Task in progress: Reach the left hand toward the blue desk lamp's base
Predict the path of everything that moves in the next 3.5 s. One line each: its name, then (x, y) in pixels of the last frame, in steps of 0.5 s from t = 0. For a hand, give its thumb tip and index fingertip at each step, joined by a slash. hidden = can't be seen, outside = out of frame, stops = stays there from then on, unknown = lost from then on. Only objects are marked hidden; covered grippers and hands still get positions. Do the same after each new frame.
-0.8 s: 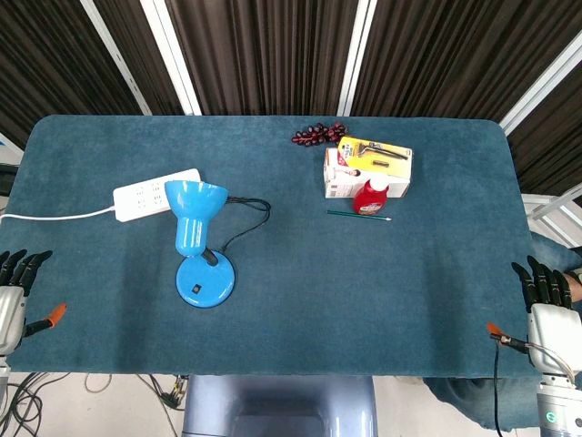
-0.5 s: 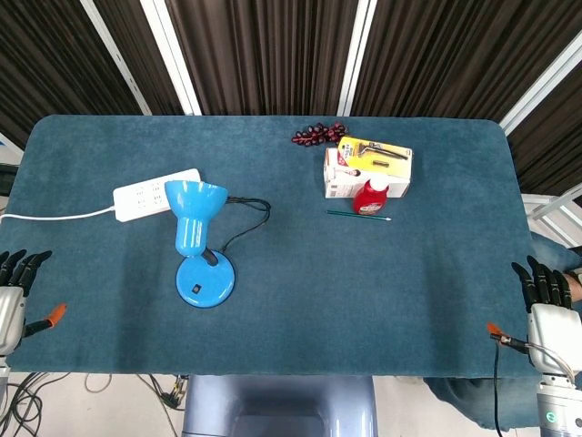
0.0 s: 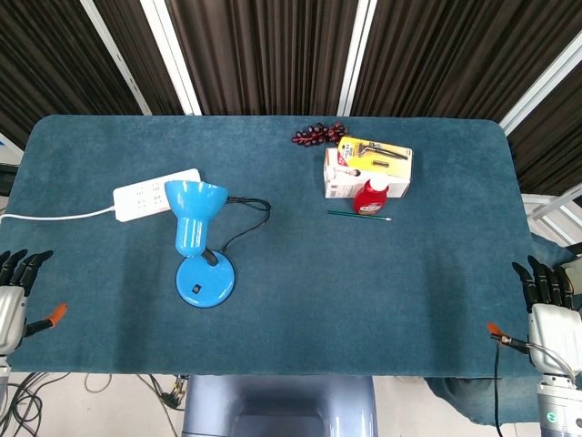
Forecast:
left five-fingered robot hand: (65, 305)/(53, 252) (89, 306)/(87, 259) (144, 311)/(161, 279) (167, 315)/(186, 283) (175, 318)/(197, 286) (178, 318)/(199, 287) (176, 311)/(195, 280) (175, 306)/(192, 275)
right five-fingered robot hand: (488, 323)/(513, 263) (488, 323)/(514, 263) (492, 322)/(519, 261) (496, 321)/(525, 261) stops

